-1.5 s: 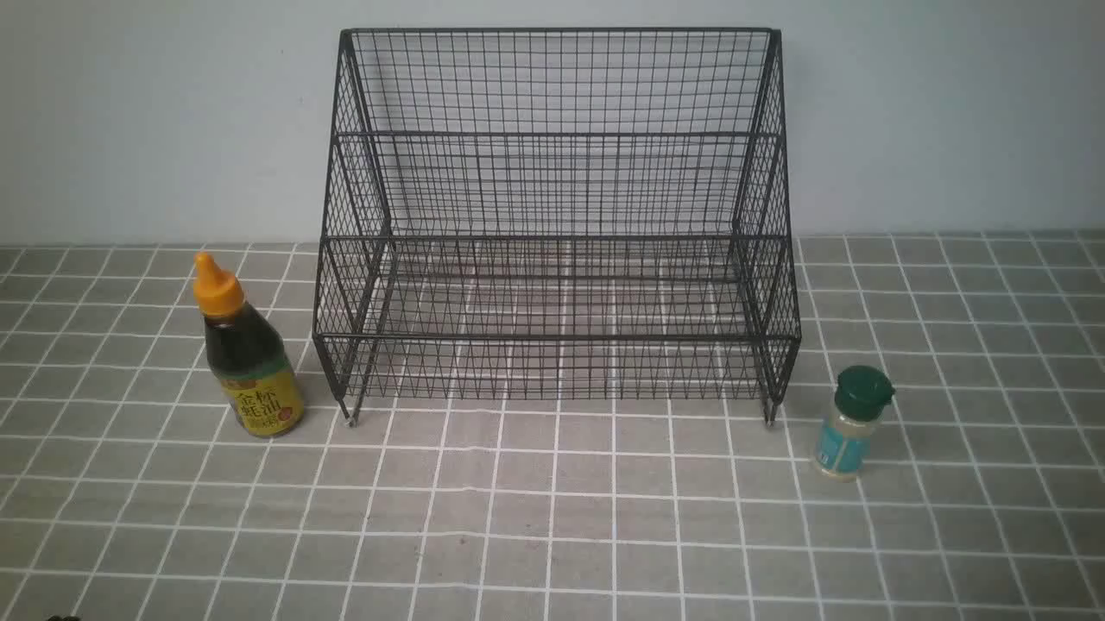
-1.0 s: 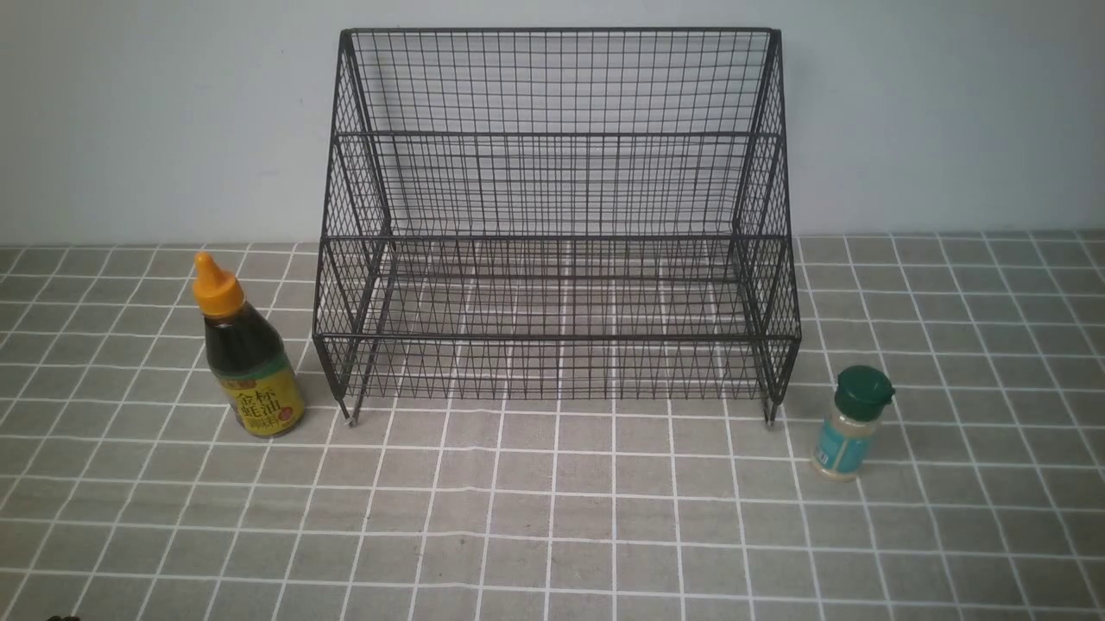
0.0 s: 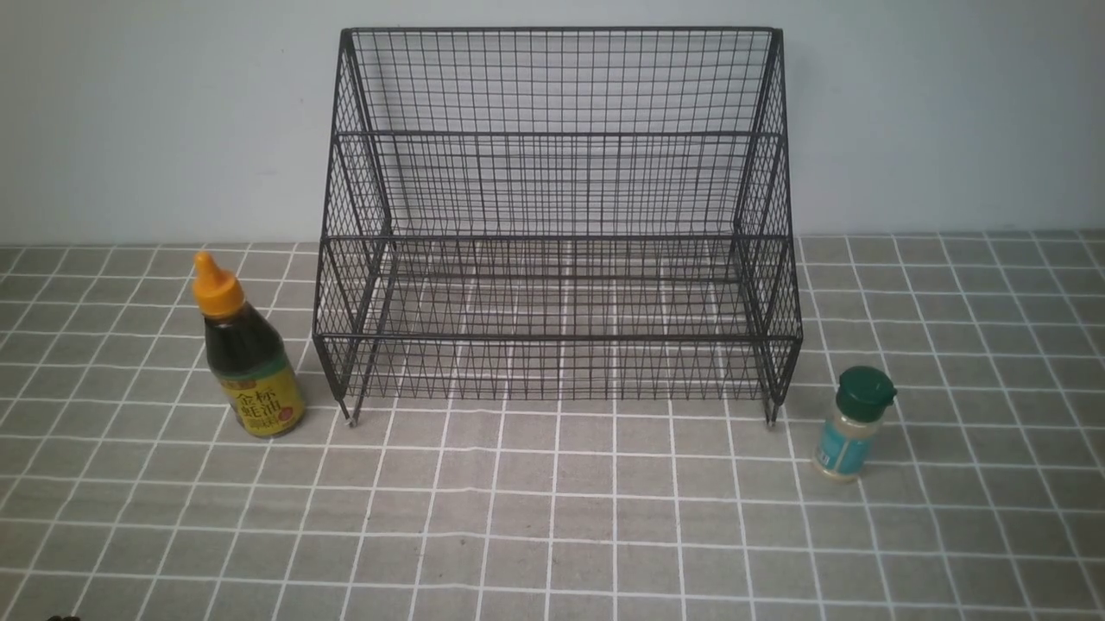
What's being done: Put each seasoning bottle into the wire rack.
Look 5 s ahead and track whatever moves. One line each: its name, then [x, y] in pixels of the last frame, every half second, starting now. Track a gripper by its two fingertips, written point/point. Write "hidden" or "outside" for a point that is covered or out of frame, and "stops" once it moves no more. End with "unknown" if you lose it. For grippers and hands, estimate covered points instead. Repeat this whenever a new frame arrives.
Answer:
small shaker with green cap: [853, 421] [853, 421] [853, 421] [853, 421] [853, 421] [865, 414] [822, 318] [703, 265] [668, 314] stops
robot's right gripper: outside [1103, 350]/[1103, 350] [931, 380]/[934, 379] [841, 364]/[899, 348] [814, 409]/[887, 387] [854, 412]/[895, 397] [834, 277]/[879, 261] [671, 235]/[708, 216] [645, 305]/[690, 282] [719, 92]/[754, 78] outside

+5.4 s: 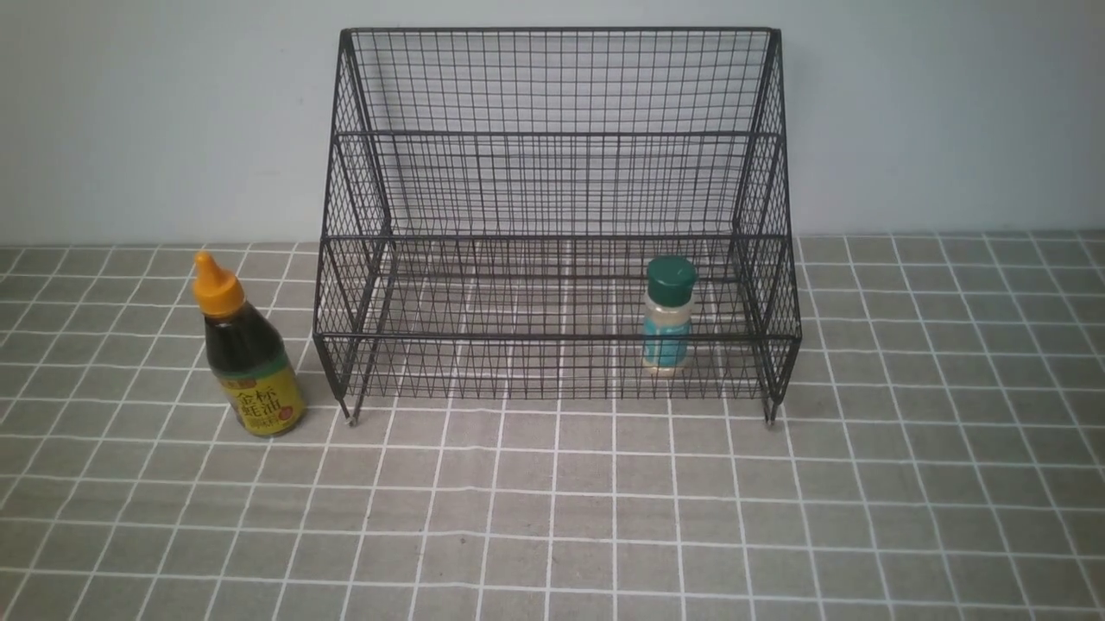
dark sauce bottle with orange cap: [247, 352] [247, 352] [247, 352] [247, 352] [245, 353] [260, 237] [295, 91] [356, 141] [398, 207] [410, 236] [426, 235]
robot's left gripper: outside outside [169, 328]/[169, 328] [190, 254]/[210, 256] [185, 288]/[269, 304] [161, 202]/[211, 210] [294, 42]/[346, 54] [356, 69]/[402, 79] [381, 165]/[422, 175] [371, 188]/[429, 202] outside

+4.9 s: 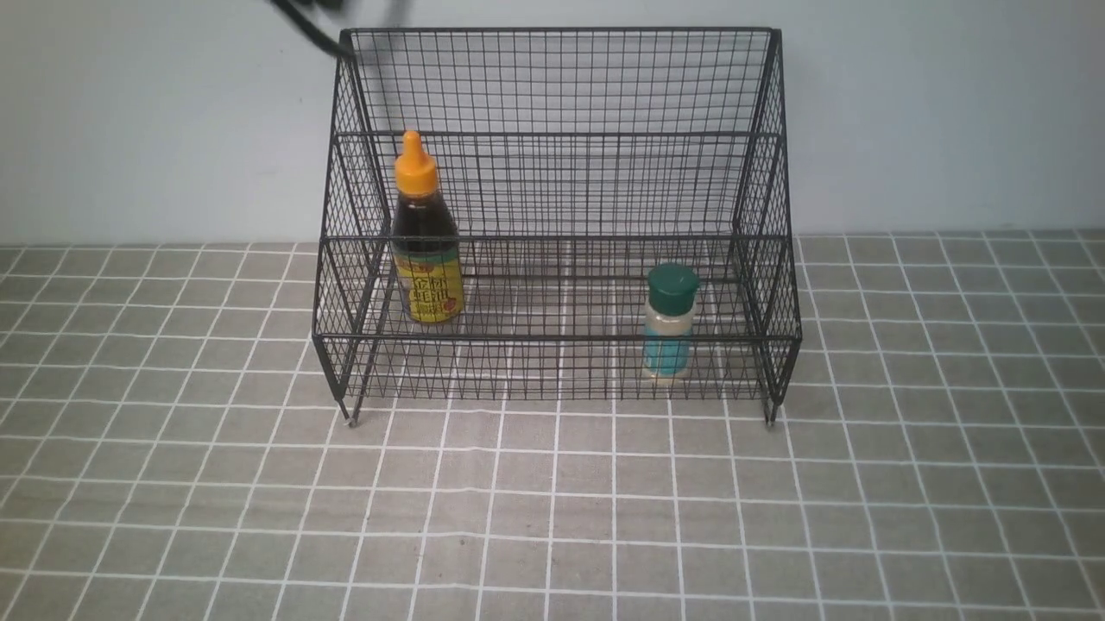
robot's left gripper: outside [50, 63]/[51, 63] outside outside outside stops

